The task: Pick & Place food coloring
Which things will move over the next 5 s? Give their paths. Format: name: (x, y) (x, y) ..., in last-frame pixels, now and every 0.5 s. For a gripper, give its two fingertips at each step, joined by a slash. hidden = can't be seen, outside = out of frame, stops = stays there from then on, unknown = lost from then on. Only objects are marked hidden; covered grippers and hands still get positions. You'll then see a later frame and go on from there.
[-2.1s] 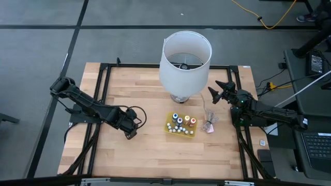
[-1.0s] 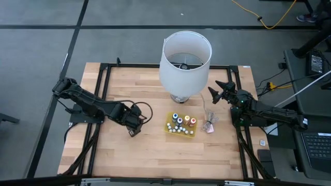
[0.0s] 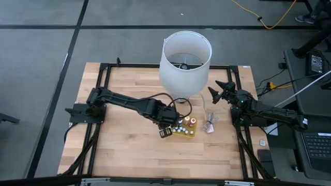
robot's left gripper: (165, 118)/(166, 122) (168, 119)/(169, 123) (171, 119)/(173, 123) (173, 121)/(174, 125) (173, 122)/(174, 128) (172, 118)/(175, 127) (175, 117)/(177, 130) (159, 112)/(159, 125) (143, 98)/(143, 111) (128, 88)/(131, 99) (125, 86)/(129, 97)

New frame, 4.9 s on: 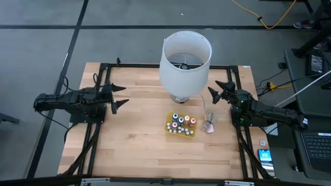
robot's left gripper: (126, 88)/(130, 99) (125, 85)/(128, 96) (129, 91)/(131, 101) (129, 91)/(131, 102) (128, 95)/(131, 105) (123, 86)/(129, 93) (129, 90)/(130, 102) stops

